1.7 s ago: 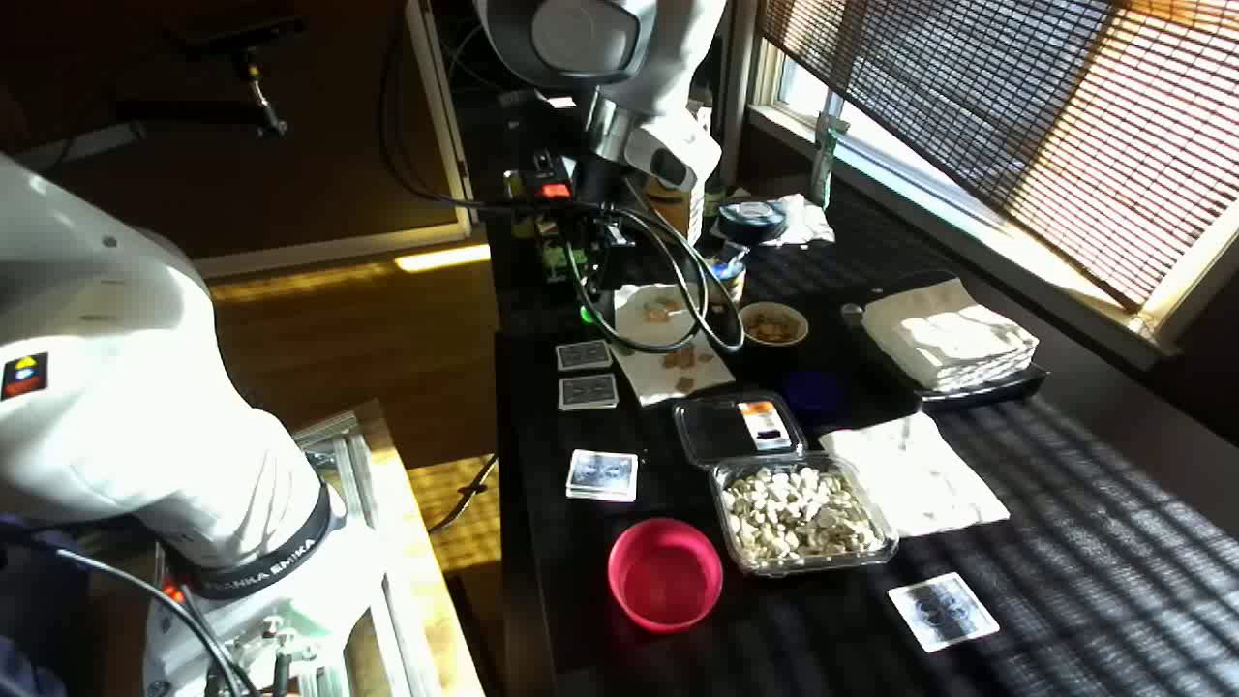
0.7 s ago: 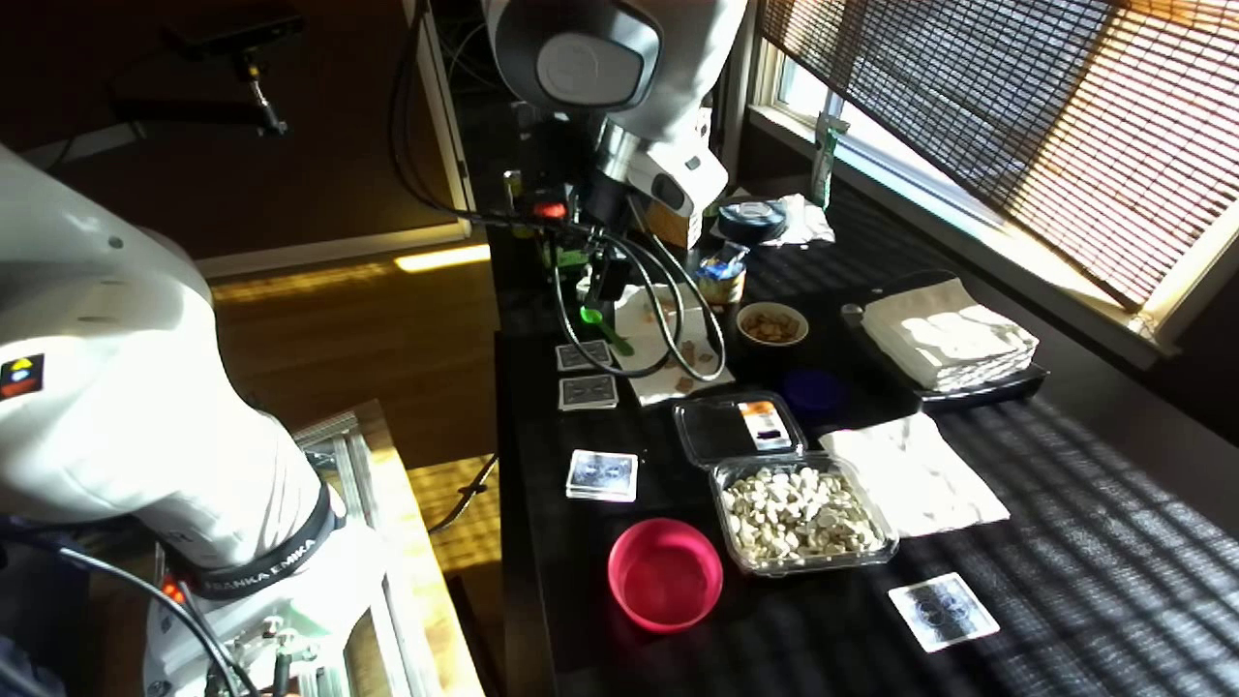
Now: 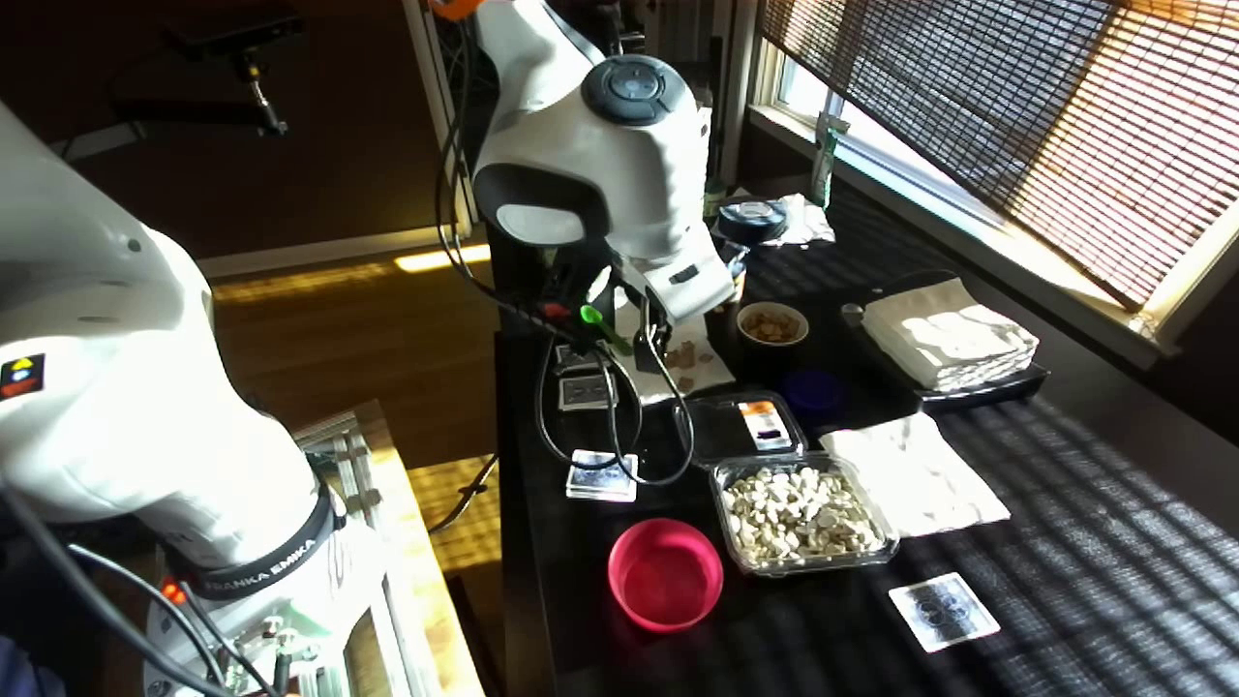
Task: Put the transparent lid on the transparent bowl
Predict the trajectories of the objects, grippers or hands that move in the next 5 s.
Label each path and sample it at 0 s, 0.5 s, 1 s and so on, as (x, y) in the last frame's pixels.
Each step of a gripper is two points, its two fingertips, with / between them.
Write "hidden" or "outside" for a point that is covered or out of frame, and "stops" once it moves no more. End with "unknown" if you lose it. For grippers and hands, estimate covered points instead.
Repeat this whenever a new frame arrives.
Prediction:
gripper: (659, 365)/(674, 307) (675, 391)/(691, 332) (688, 416)/(705, 357) (682, 454)/(697, 397) (687, 449)/(695, 392) (686, 459)/(693, 404) (695, 458)/(701, 404) (705, 473)/(712, 419) (706, 480)/(714, 426) (710, 477)/(716, 434) (715, 465)/(717, 451)

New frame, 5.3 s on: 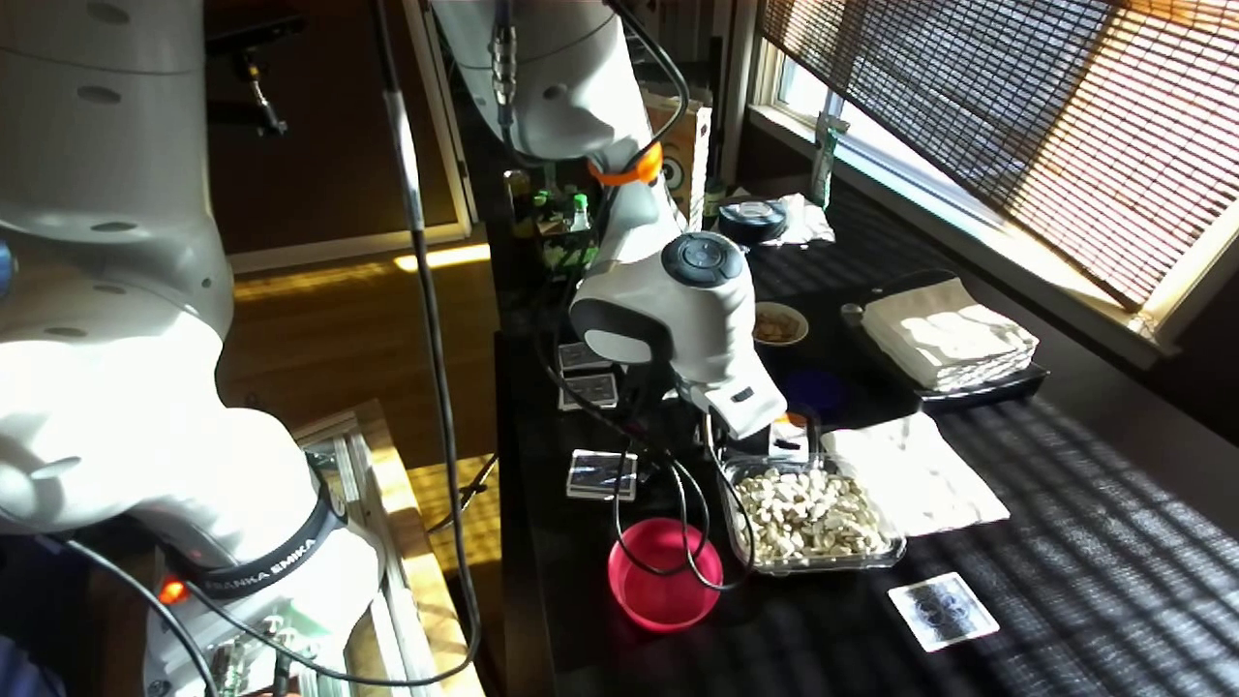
transparent lid with label: (755, 432) (763, 416) (774, 402) (778, 394) (785, 393) (797, 398) (797, 422) (796, 451) (795, 467) stops
gripper: (718, 454)/(719, 449) (730, 438)/(730, 437) (745, 421)/(745, 420) (745, 410)/(745, 409) (747, 405)/(747, 404) (753, 410)/(753, 409) (763, 440)/(763, 439) (759, 466)/(759, 465) (755, 491)/(755, 489) (748, 486)/(748, 485) (760, 484)/(760, 483)

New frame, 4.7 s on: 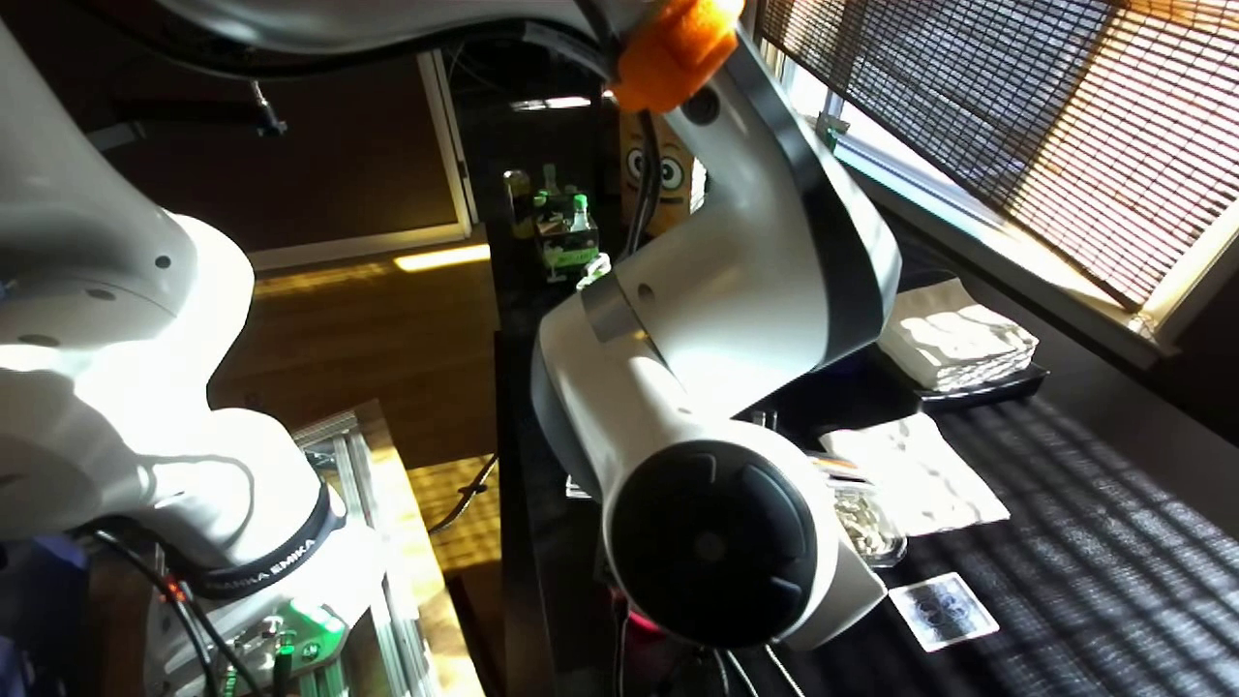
gripper: (756, 484)/(756, 483) (761, 484)/(761, 483) (754, 491)/(754, 490) (761, 489)/(761, 488) (771, 502)/(770, 501) (782, 514)/(781, 513) (781, 535)/(781, 534) (781, 546)/(781, 544) (777, 539)/(777, 538) (784, 557)/(780, 527) (798, 596)/(786, 517)

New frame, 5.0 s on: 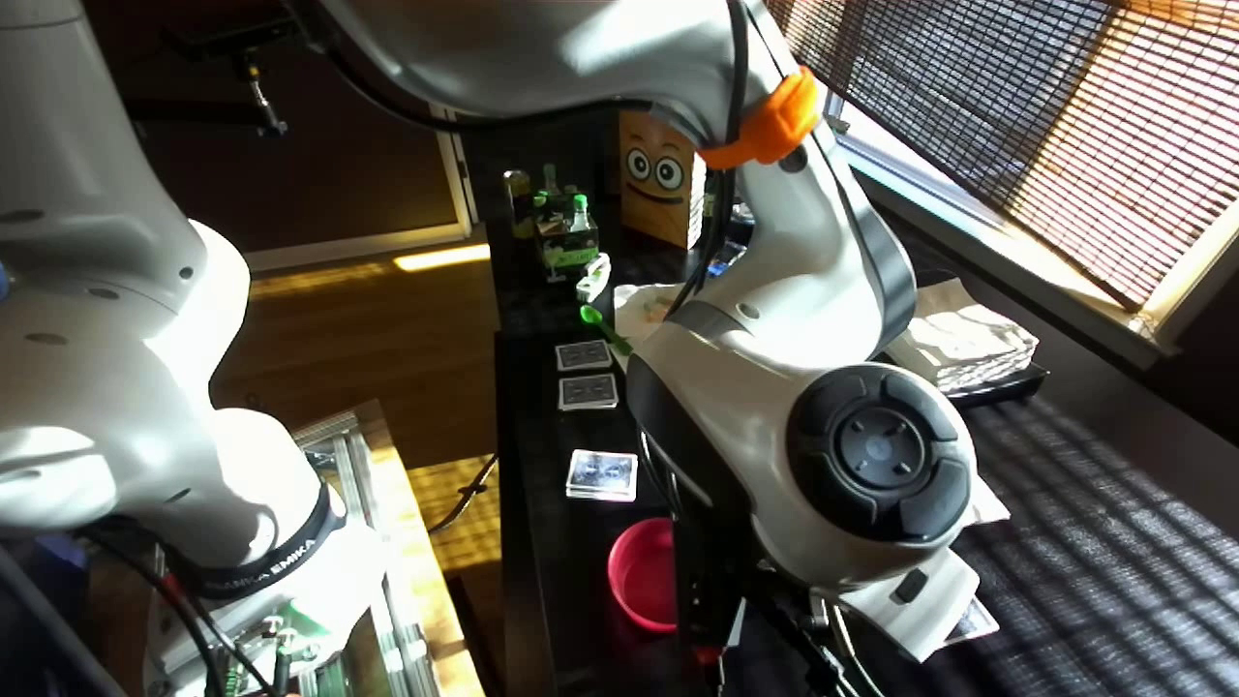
gripper: (798, 596)/(786, 517) (803, 584)/(790, 535) (786, 558)/(786, 557) (776, 547)/(776, 546) (759, 518)/(759, 517) (751, 507)/(750, 506) (754, 525)/(754, 525) (754, 529)/(754, 528) stops

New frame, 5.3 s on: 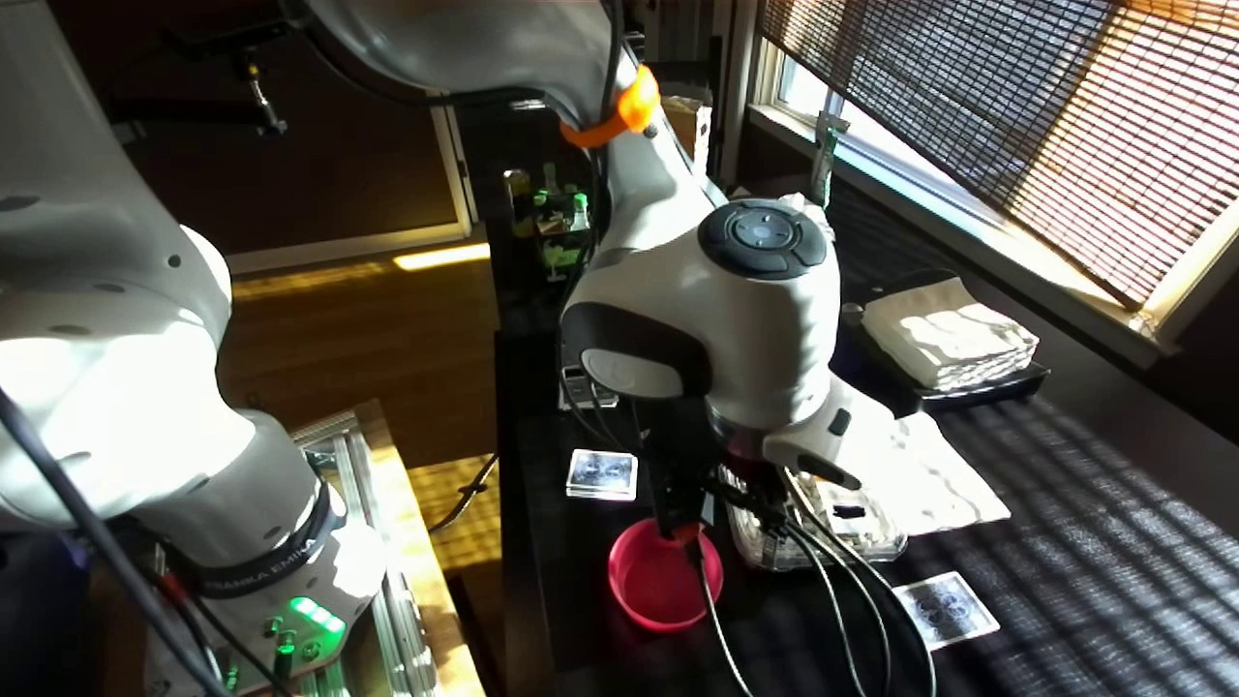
gripper: (764, 514)/(764, 514) (726, 479)/(726, 479) (723, 446)/(723, 445) (739, 450)/(738, 449) (733, 462)/(733, 461) (737, 463)/(737, 462) (753, 467)/(753, 467) (779, 495)/(779, 494) (782, 533)/(781, 533) (783, 533)/(783, 533) (793, 523)/(792, 522)

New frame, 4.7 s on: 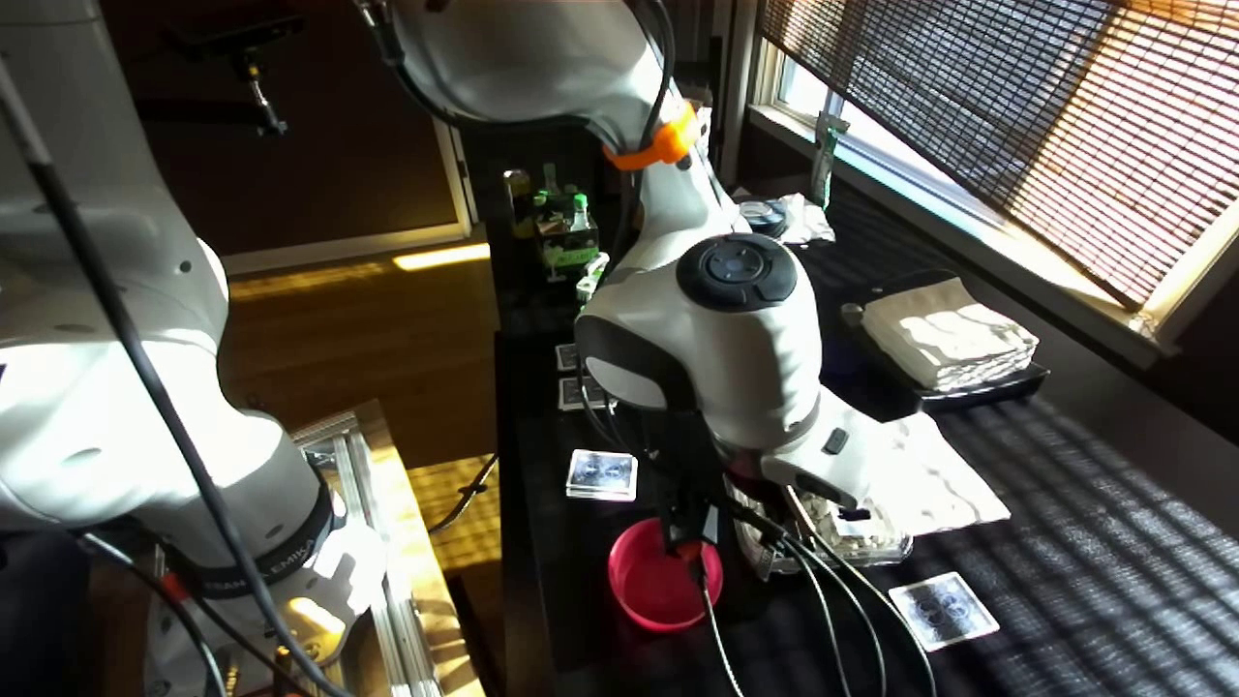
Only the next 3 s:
gripper: (785, 531)/(785, 531) (800, 525)/(795, 511) (797, 546)/(780, 491) (799, 535)/(778, 460) (783, 495)/(762, 422) (765, 463)/(745, 391) (762, 440)/(739, 370)

